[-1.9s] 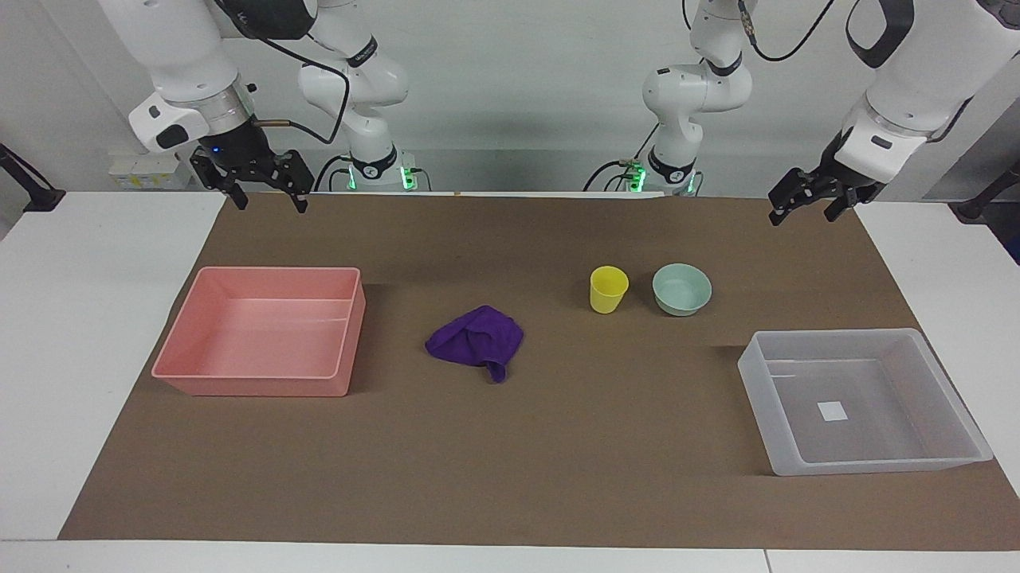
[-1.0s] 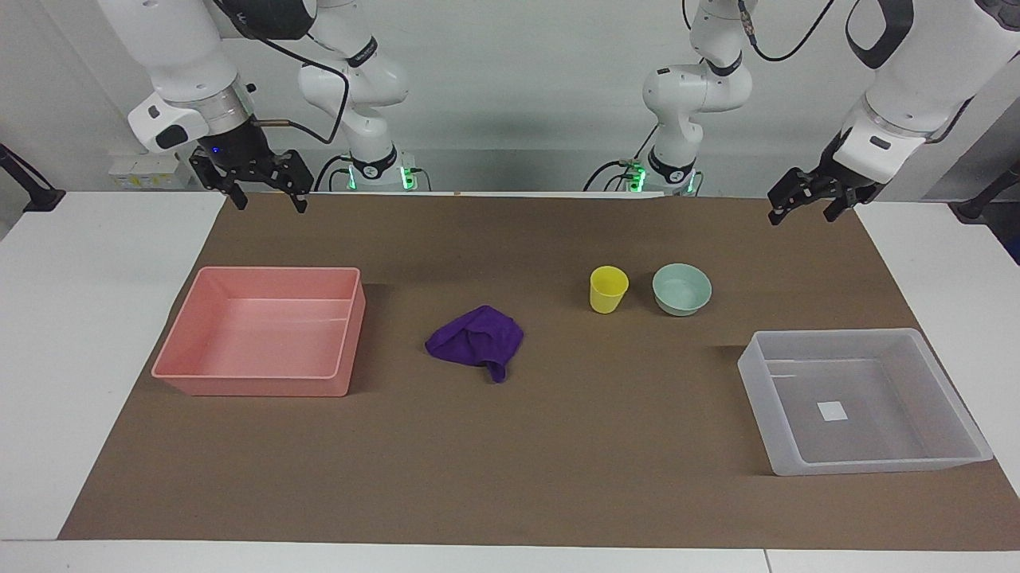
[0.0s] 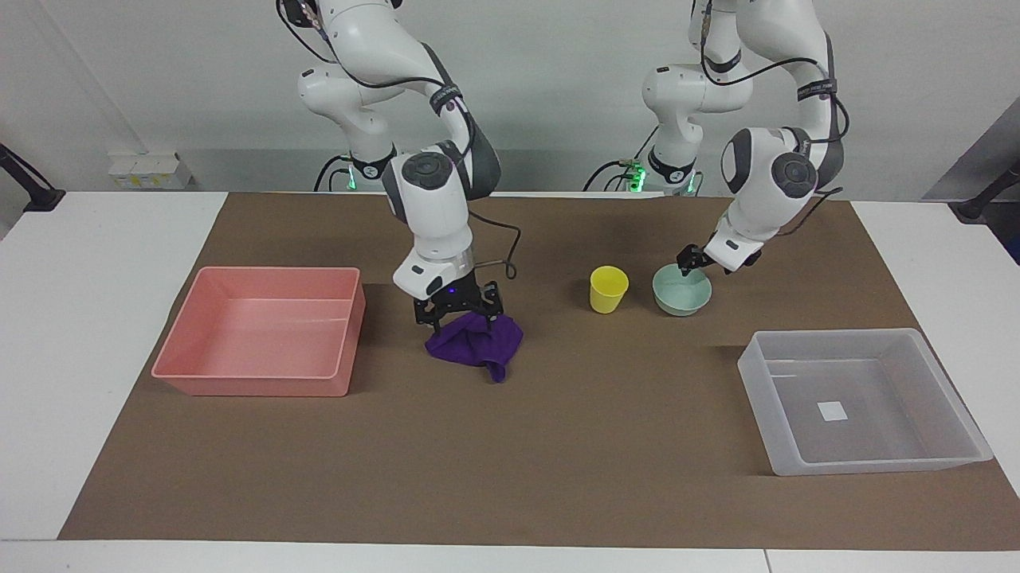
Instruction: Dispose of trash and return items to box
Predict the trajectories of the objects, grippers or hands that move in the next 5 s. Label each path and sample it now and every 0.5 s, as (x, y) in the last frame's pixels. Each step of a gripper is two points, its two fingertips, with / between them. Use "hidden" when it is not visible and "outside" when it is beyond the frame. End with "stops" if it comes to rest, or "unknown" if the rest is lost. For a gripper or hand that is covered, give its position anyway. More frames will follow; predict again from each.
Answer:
purple cloth: (477, 341) (477, 342) (472, 344) (428, 312) (298, 310) (267, 328) (272, 338) stops
pale green bowl: (681, 288) (681, 288) (685, 265) (780, 260) (857, 357) (840, 394) (831, 403) stops
robot's left gripper: (686, 274)/(725, 271) (684, 281)/(700, 280) (703, 267)/(705, 267) (800, 253)/(802, 252) (876, 349)/(878, 348) (857, 386)/(858, 385) (849, 394)/(863, 387) (853, 355)/(890, 342) (735, 274)/(777, 268) (618, 273)/(657, 272) (601, 280)/(638, 279)
robot's right gripper: (439, 332)/(485, 327) (470, 347)/(511, 341) (480, 343)/(491, 342) (435, 307)/(440, 307) (302, 304)/(308, 304) (266, 325)/(271, 325) (262, 330)/(294, 330) (279, 313)/(327, 317) (257, 256)/(309, 262) (227, 194)/(283, 202) (231, 189)/(287, 195)

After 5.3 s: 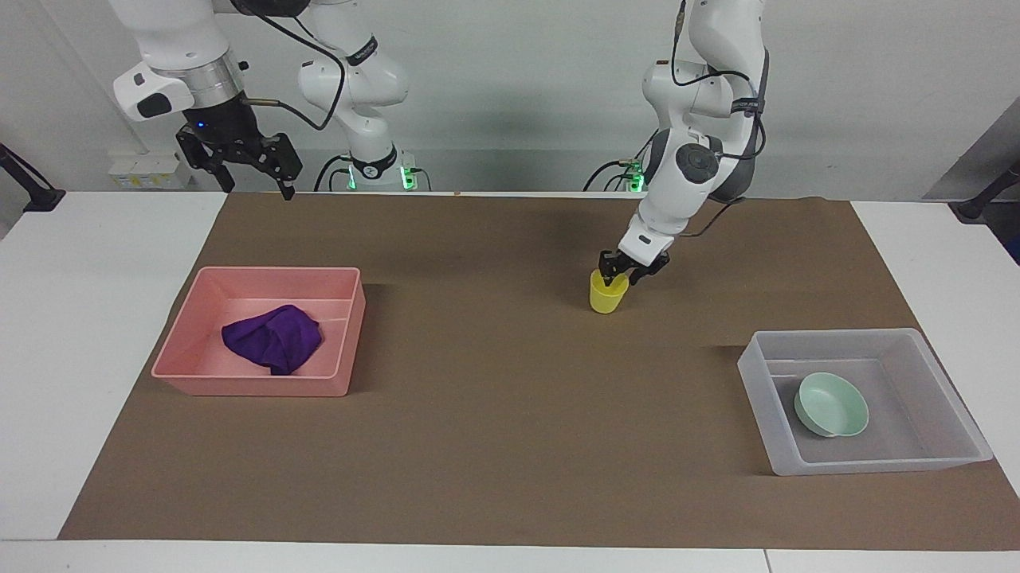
yellow cup: (609, 290) (623, 282) (728, 260) (837, 308) (855, 378) (844, 388) (839, 391) stops
robot's left gripper: (606, 285)/(630, 284) (634, 283)/(635, 282) (743, 255)/(744, 255) (856, 303)/(857, 302) (873, 374)/(874, 374) (859, 380)/(860, 380) (845, 387)/(871, 376) (860, 349)/(898, 336) (804, 255)/(859, 243) (779, 222)/(831, 218) (782, 215)/(833, 211)

